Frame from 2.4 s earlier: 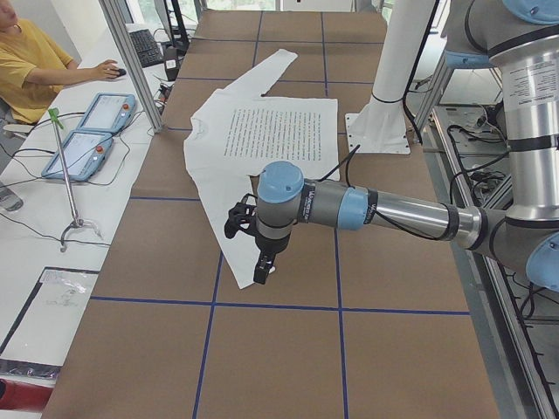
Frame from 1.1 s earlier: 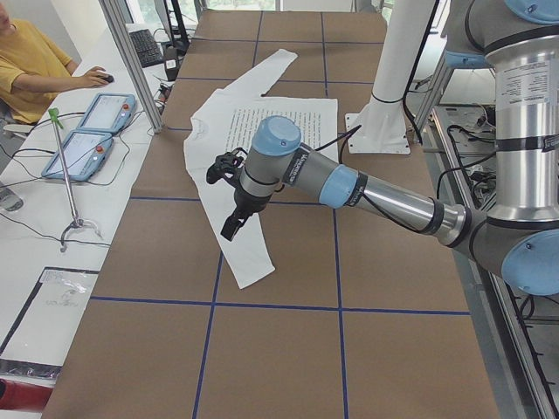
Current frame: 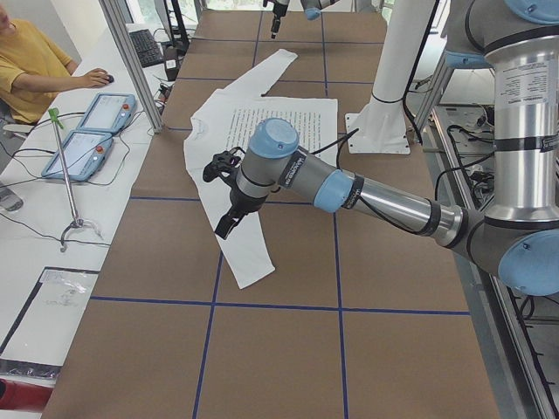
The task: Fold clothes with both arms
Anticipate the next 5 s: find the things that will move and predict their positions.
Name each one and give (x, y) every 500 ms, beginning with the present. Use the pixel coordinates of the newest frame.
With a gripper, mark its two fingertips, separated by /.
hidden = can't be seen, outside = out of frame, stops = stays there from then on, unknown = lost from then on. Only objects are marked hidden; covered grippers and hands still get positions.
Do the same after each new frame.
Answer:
robot's right gripper: (273, 40)/(272, 34) (279, 50)/(279, 45) (283, 52)/(282, 48) (283, 53)/(283, 49) (283, 54)/(283, 50) (282, 52)/(282, 51) (276, 42)/(276, 42) (258, 29)/(258, 28) (241, 30)/(241, 30) (226, 54)/(226, 54) (220, 96)/(220, 96)

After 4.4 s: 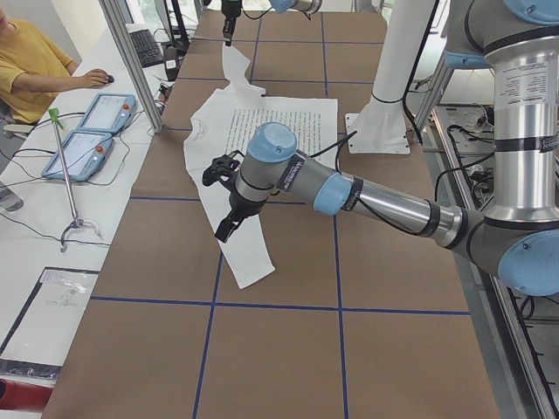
robot's left gripper: (223, 239)/(243, 217) (223, 242)/(243, 220) (222, 245)/(242, 222) (220, 249)/(240, 226) (219, 249)/(240, 226) (212, 239)/(234, 217) (215, 229)/(236, 210) (233, 253)/(253, 235) (245, 270)/(265, 254) (258, 269)/(278, 255) (261, 276)/(280, 263)
robot's right gripper: (228, 46)/(228, 46) (219, 89)/(219, 89) (224, 111)/(224, 111) (221, 118)/(221, 117) (214, 121)/(222, 114) (205, 106)/(215, 95) (205, 81)/(211, 70) (223, 54)/(224, 45) (247, 42)/(247, 34) (257, 39)/(256, 32) (259, 39)/(258, 31)

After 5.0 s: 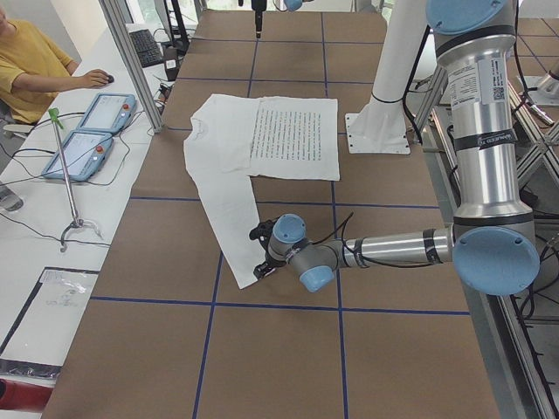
white long-sleeve printed shirt: (252, 152) (252, 152) (252, 152) (252, 151) (252, 147) (252, 143) (256, 140) (259, 136) stops
robot's left gripper: (261, 276)/(280, 263) (262, 276)/(278, 266) (267, 269)/(269, 267) (259, 249)/(259, 248) (220, 202)/(220, 201) (196, 138)/(197, 138) (217, 94)/(217, 93) (248, 83)/(248, 82) (259, 91)/(262, 87) (254, 102)/(265, 89) (236, 124)/(250, 112)
robot's right gripper: (259, 39)/(258, 31) (259, 39)/(259, 31) (259, 38)/(259, 30) (259, 38)/(259, 30) (259, 38)/(259, 30) (259, 38)/(259, 30) (259, 38)/(259, 30) (259, 38)/(259, 30) (259, 38)/(259, 30) (256, 42)/(255, 34) (257, 63)/(254, 54)

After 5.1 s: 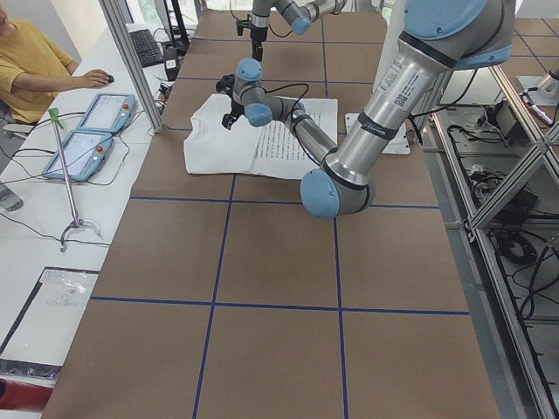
robot's left gripper: (230, 128)/(246, 117) (218, 141)/(237, 131) (218, 143)/(237, 132) (218, 143)/(237, 133) (218, 144)/(237, 133) (218, 144)/(237, 134) (228, 148)/(244, 134) (270, 150)/(280, 131) (316, 155)/(319, 135) (329, 169)/(329, 153) (329, 179)/(329, 164)
robot's right gripper: (256, 68)/(254, 59) (251, 96)/(250, 85) (258, 114)/(256, 100) (261, 117)/(258, 103) (261, 114)/(257, 99) (263, 94)/(257, 80) (267, 83)/(264, 71) (289, 82)/(290, 73) (318, 88)/(319, 81) (324, 89)/(325, 83) (324, 89)/(325, 83)

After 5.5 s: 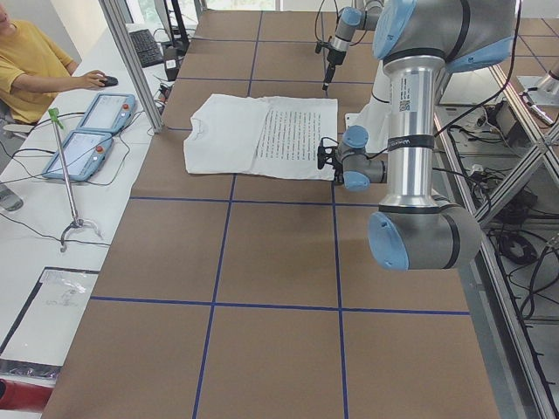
robot's left gripper: (334, 183)/(334, 169) (335, 179)/(335, 171) (336, 175)/(336, 174) (337, 163)/(337, 163) stops
robot's right gripper: (324, 90)/(325, 84) (324, 91)/(325, 85) (325, 92)/(326, 86) (329, 94)/(330, 87) (331, 99)/(333, 94) (333, 101)/(335, 96) stops

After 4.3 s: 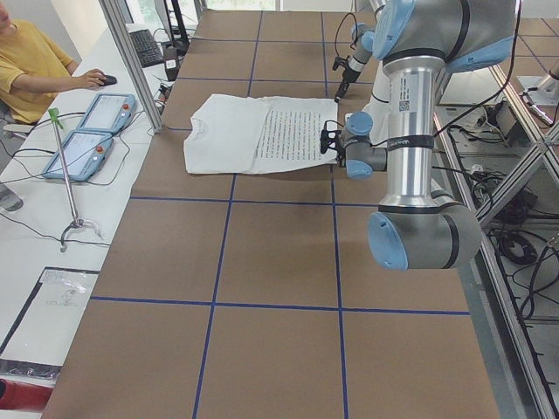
white long-sleeve printed shirt: (260, 134) (260, 134) (260, 134) (260, 134) (278, 135) (284, 137) (276, 139) (272, 140) (268, 142) (265, 145) (262, 147)
robot's left gripper: (337, 159)/(337, 159) (337, 160)/(337, 159) (337, 159)/(337, 159) (339, 153)/(339, 153) (358, 116)/(358, 116) (341, 106)/(342, 106) (292, 121)/(293, 120) (263, 132)/(264, 132) (237, 156)/(238, 156) (229, 175)/(229, 175) (229, 176)/(230, 173)
robot's right gripper: (335, 103)/(336, 98) (335, 104)/(336, 100) (334, 104)/(334, 100) (330, 97)/(330, 97) (337, 63)/(338, 63) (327, 52)/(327, 52) (295, 54)/(295, 54) (269, 67)/(269, 67) (254, 84)/(254, 84) (245, 91)/(245, 91) (241, 97)/(241, 95)

